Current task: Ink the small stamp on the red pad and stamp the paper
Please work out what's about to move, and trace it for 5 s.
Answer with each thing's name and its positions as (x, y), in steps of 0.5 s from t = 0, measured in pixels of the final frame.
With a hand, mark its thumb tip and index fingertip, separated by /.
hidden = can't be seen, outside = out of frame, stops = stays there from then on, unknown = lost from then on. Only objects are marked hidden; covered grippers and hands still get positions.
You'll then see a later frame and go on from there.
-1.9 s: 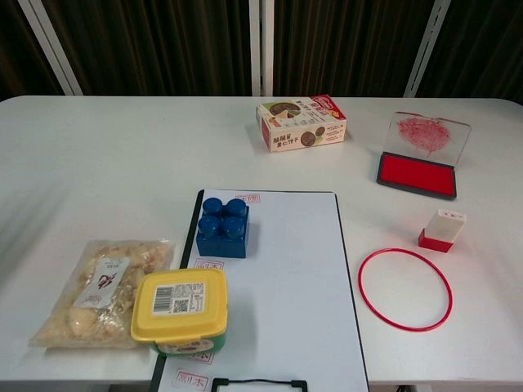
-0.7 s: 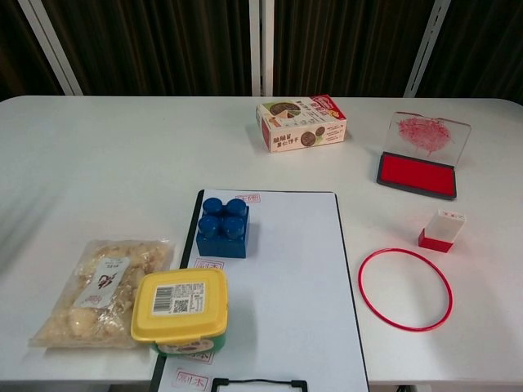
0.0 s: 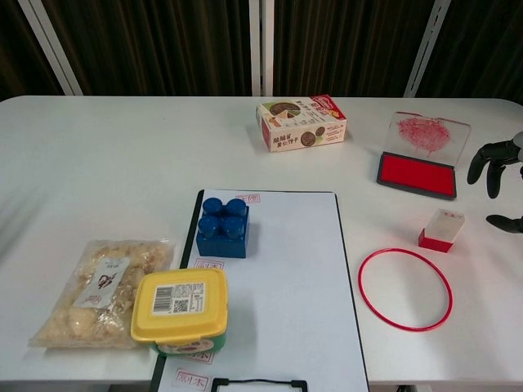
small white and red stamp: (441, 230) (441, 230) (441, 230) (441, 230) (440, 234) (439, 233) (439, 233) (439, 233) (438, 233) (441, 226) (456, 161)
grey and black robot hand: (488, 218)/(471, 181) (476, 231)/(460, 199) (462, 238)/(447, 207) (455, 241)/(440, 212) (449, 243)/(436, 218) (445, 238)/(433, 216) (442, 237)/(431, 216) (440, 235)/(430, 217) (436, 234)/(429, 219) (436, 229)/(431, 214) (452, 162)/(450, 146)

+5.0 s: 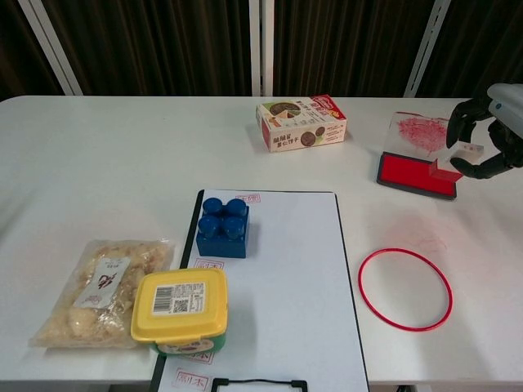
small white and red stamp: (456, 161) (452, 133) (440, 154) (435, 163) (435, 165) (431, 160) (410, 133) (345, 149) (304, 165) (286, 177) (279, 180)
grey and black robot hand: (452, 162)/(450, 146) (449, 129)/(444, 119) (435, 149)/(430, 140) (429, 162)/(424, 152) (429, 165)/(424, 155) (425, 160)/(420, 150) (407, 131)/(402, 120) (340, 148)/(335, 136) (297, 166)/(293, 154) (279, 177)/(275, 165) (271, 180)/(268, 168)

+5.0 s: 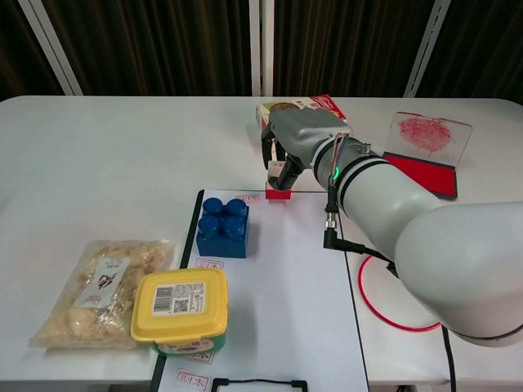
small white and red stamp: (279, 180) (279, 182) (278, 185) (278, 186) (277, 186) (277, 172) (305, 145) (423, 192) (440, 216) (435, 220) (431, 223)
grey and black robot hand: (271, 180)/(268, 168) (272, 183)/(269, 170) (271, 187)/(267, 174) (270, 190)/(266, 177) (270, 192)/(265, 178) (269, 178)/(265, 164) (296, 150)/(292, 136) (418, 196)/(411, 183) (435, 221)/(427, 209) (430, 225)/(422, 212) (427, 228)/(420, 215)

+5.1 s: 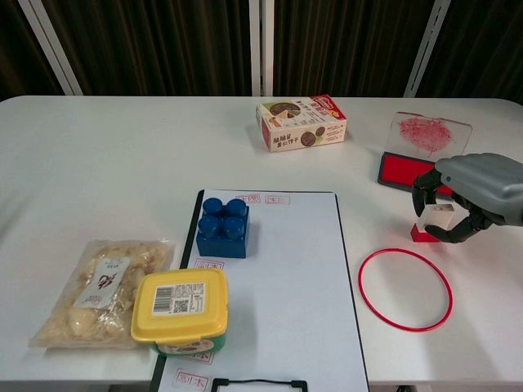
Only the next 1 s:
grey and black robot hand: (427, 229)/(420, 216) (431, 226)/(416, 211) (470, 228)/(427, 151)

